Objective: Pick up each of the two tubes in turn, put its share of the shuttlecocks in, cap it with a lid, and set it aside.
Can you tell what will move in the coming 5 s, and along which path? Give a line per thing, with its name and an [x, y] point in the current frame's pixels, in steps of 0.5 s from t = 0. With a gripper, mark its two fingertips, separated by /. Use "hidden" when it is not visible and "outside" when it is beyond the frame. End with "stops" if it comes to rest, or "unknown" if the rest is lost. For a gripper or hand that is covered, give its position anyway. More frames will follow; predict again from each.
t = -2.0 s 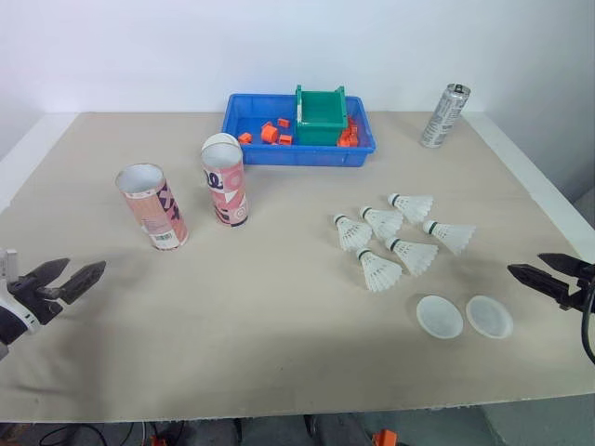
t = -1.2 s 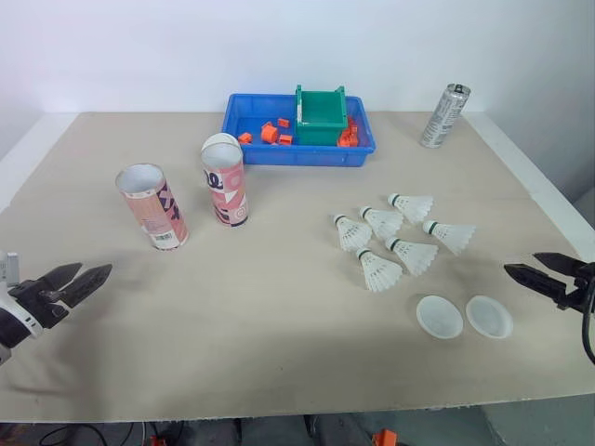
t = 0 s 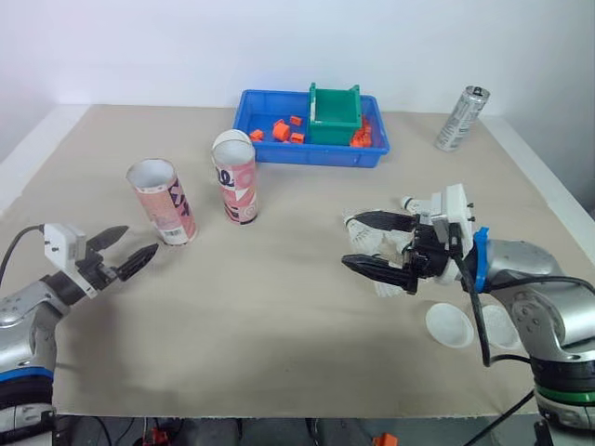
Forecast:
peach and pink patterned tube: [163, 202] [163, 202] [163, 202] [165, 200] [163, 200] [162, 201] [162, 216] [175, 246] [198, 262] [208, 267] [215, 270]
left gripper: [128, 227]/[158, 244] [154, 210]/[179, 230] [169, 203]/[198, 224] [172, 201]/[200, 221] [173, 201]/[198, 220] [173, 202]/[196, 219] [173, 216]/[188, 238] [183, 246]/[183, 278] [201, 263]/[193, 295] [207, 268]/[199, 300] [214, 270]/[205, 301]
right gripper: [353, 216]/[341, 259] [336, 225]/[323, 268] [332, 232]/[319, 277] [333, 232]/[319, 277] [333, 231]/[320, 276] [332, 231]/[319, 277] [348, 238]/[333, 283] [374, 268]/[356, 312] [381, 292]/[358, 330] [389, 281]/[357, 303] [388, 278]/[357, 295]

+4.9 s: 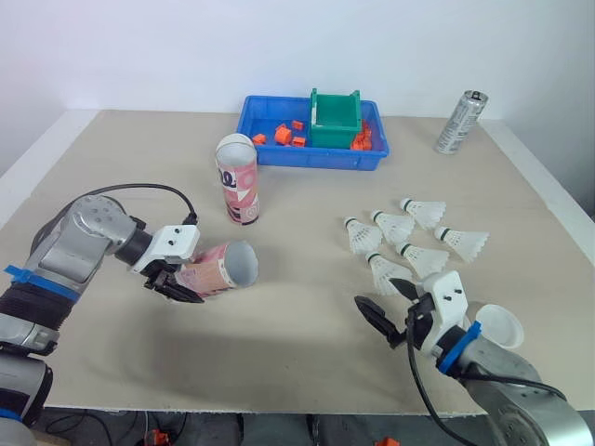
white feather shuttlecock: [387, 273] [390, 274] [355, 266] [319, 258] [281, 257] [243, 264] [235, 268] [235, 268] [235, 268] hidden hidden
white feather shuttlecock: [363, 236] [363, 236] [361, 236] [359, 235] [358, 235] hidden [354, 235] [353, 235] [350, 233] [317, 240] [284, 248]
left gripper: [213, 269]/[205, 301] [217, 270]/[208, 302] [218, 271]/[210, 302] [220, 271]/[213, 303] [222, 271]/[215, 303] [224, 272]/[217, 304] [223, 274]/[217, 307] stops
right gripper: [389, 279]/[355, 297] [384, 276]/[363, 284] [359, 272]/[345, 280] [334, 267]/[326, 275] [305, 260]/[304, 278] [292, 249]/[291, 285] [352, 244]/[329, 265] [349, 246]/[326, 261] [341, 237]/[326, 242] [318, 246]/[307, 252] [294, 256]/[287, 263]

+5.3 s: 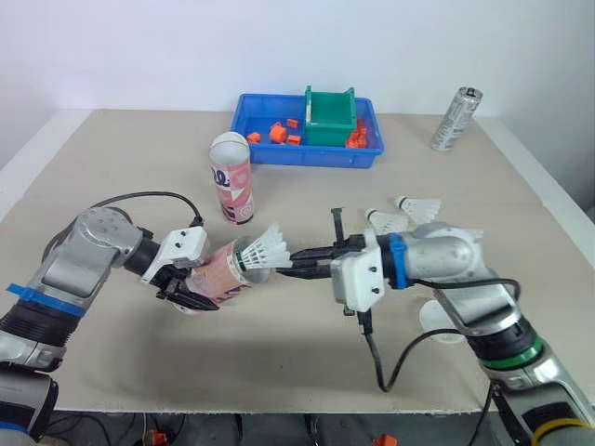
white feather shuttlecock: [264, 252] [256, 258] [248, 263] [249, 262] [250, 262] [251, 262] [251, 263] [250, 261] hidden hidden hidden
white feather shuttlecock: hidden hidden [423, 259] [418, 258] [418, 258] [415, 257] [395, 240] [330, 234] [267, 256] [251, 260] [247, 260]
right gripper: [280, 261]/[275, 269] [320, 231]/[308, 249] [385, 183]/[362, 216] [441, 256]/[414, 275] [433, 265]/[407, 280] [422, 263]/[403, 273] [402, 251]/[395, 254] [344, 243]/[337, 249] [279, 247]/[281, 276] [255, 250]/[260, 276] [242, 263]/[244, 269]

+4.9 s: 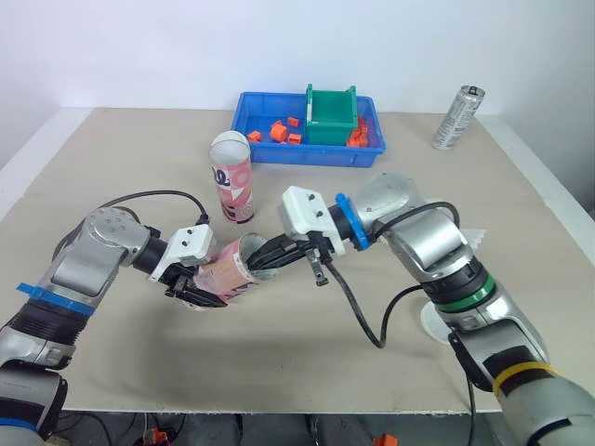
peach and pink patterned tube: [232, 269] [223, 271] [227, 268] [259, 262] [292, 263] [308, 272] [311, 279] stops
white feather shuttlecock: [249, 260] [238, 260] [239, 256] [265, 246] [293, 245] [309, 255] [313, 262] [315, 263] stops
round white plastic lid: [443, 321] hidden hidden [449, 326] [449, 324] [448, 323] [449, 319] [413, 270] [353, 242] [322, 247] [320, 253]
left gripper: [232, 273]/[228, 305] [226, 273]/[223, 305] [231, 271]/[230, 303] [268, 265]/[271, 296] [309, 264]/[314, 294] [324, 273]/[329, 302] [326, 281]/[331, 311] [326, 282]/[329, 313] [326, 284]/[327, 316] stops
right gripper: [246, 263]/[248, 269] [224, 264]/[226, 269] [252, 246]/[255, 252] [361, 234]/[365, 250] [432, 264]/[438, 295] [434, 283]/[439, 314] [440, 297]/[439, 303] [408, 243]/[407, 250] [343, 212]/[343, 219] [307, 219]/[311, 225] [305, 225]/[309, 231]

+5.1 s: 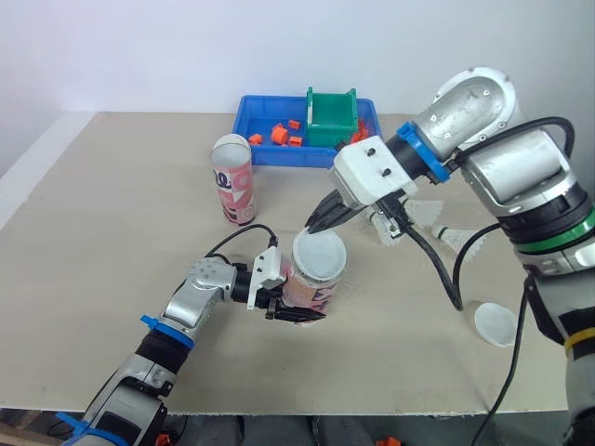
peach and pink patterned tube: [313, 281] [315, 283] [317, 285] [316, 284] [311, 281] [309, 281] [306, 281] [299, 280] [305, 276] [303, 272] [302, 268]
round white plastic lid: [320, 254] [323, 259] [326, 264] [323, 265] [316, 261] [314, 261] [311, 260] [304, 257] [309, 256] [306, 252] [305, 247]
left gripper: [325, 285]/[326, 317] [326, 286]/[327, 318] [327, 287]/[327, 318] [326, 286]/[326, 318] [323, 285]/[323, 316] [321, 284]/[322, 316] [318, 283]/[319, 315] [311, 281]/[313, 312] [316, 279]/[319, 309] [304, 273]/[305, 314] [262, 258]/[265, 301]
right gripper: [305, 227]/[309, 232] [308, 233]/[312, 239] [311, 239]/[315, 245] [302, 235]/[318, 256] [295, 208]/[319, 245] [308, 211]/[315, 231] [303, 252]/[305, 257] [293, 254]/[297, 259] [337, 208]/[352, 262] [359, 238]/[356, 283] [349, 253]/[341, 298]

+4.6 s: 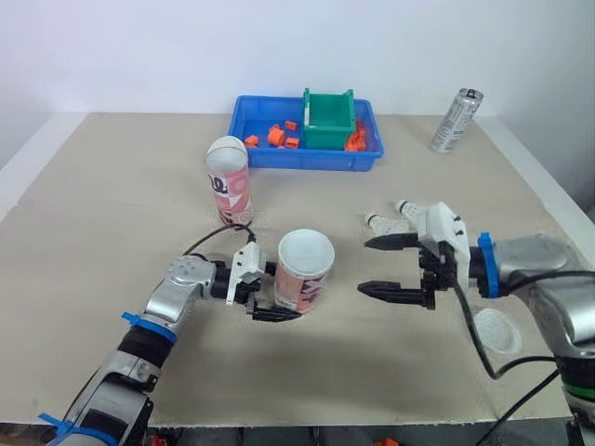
peach and pink patterned tube: [302, 271] [302, 268] [294, 265] [280, 258] [279, 259] [287, 253] [421, 167] [549, 168] [568, 214] [559, 220] [555, 220]
round white plastic lid: [306, 252] [305, 246] [296, 243] [281, 236] [280, 238] [289, 230] [448, 134] hidden [593, 188] [591, 189] [586, 191]
left gripper: [301, 271]/[302, 315] [252, 255]/[256, 297] [222, 239]/[231, 284] [218, 252]/[226, 298] [219, 253]/[227, 300] [223, 254]/[231, 300] [252, 235]/[262, 280] [296, 224]/[310, 265] [316, 224]/[332, 264] [320, 222]/[336, 263] [324, 218]/[339, 260]
right gripper: [363, 244]/[357, 287] [345, 256]/[337, 300] [309, 257]/[305, 299] [289, 254]/[284, 295] [276, 260]/[269, 295] [277, 253]/[268, 285] [400, 171]/[382, 193] [530, 170]/[509, 184] [554, 208]/[535, 223] [550, 222]/[525, 238] [552, 239]/[518, 256]

